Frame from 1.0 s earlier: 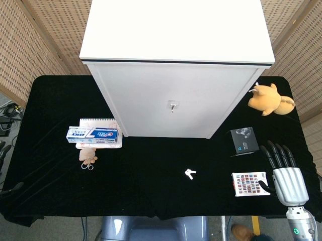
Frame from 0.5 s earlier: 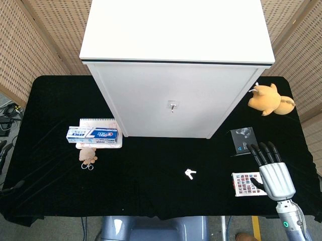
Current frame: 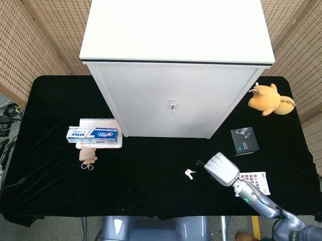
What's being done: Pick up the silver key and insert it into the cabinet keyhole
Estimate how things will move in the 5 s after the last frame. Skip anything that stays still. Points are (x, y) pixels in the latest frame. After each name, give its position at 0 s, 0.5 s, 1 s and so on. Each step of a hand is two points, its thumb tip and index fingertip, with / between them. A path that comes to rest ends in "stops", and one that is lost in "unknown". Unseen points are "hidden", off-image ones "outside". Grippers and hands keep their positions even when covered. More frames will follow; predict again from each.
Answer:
right robot hand: (206, 172)/(197, 164) (192, 178)/(182, 168) (191, 176)/(185, 171) (190, 176)/(186, 172) (190, 175)/(186, 172) (189, 175)/(186, 172) (188, 174)/(185, 171) (184, 169)/(180, 166) (182, 153)/(177, 150) (177, 134)/(173, 130) (171, 123)/(167, 119)

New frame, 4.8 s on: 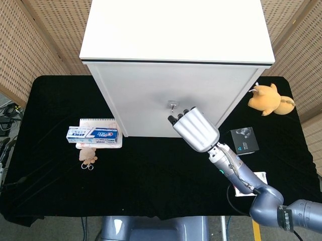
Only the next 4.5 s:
right robot hand: (175, 125)/(171, 120) (167, 120)/(162, 116) (165, 117)/(160, 113) (168, 116)/(164, 112) (170, 116)/(166, 112) (172, 115)/(169, 111) (173, 115)/(169, 111) (174, 115)/(169, 110) (177, 117)/(170, 108) (215, 134)/(209, 117)

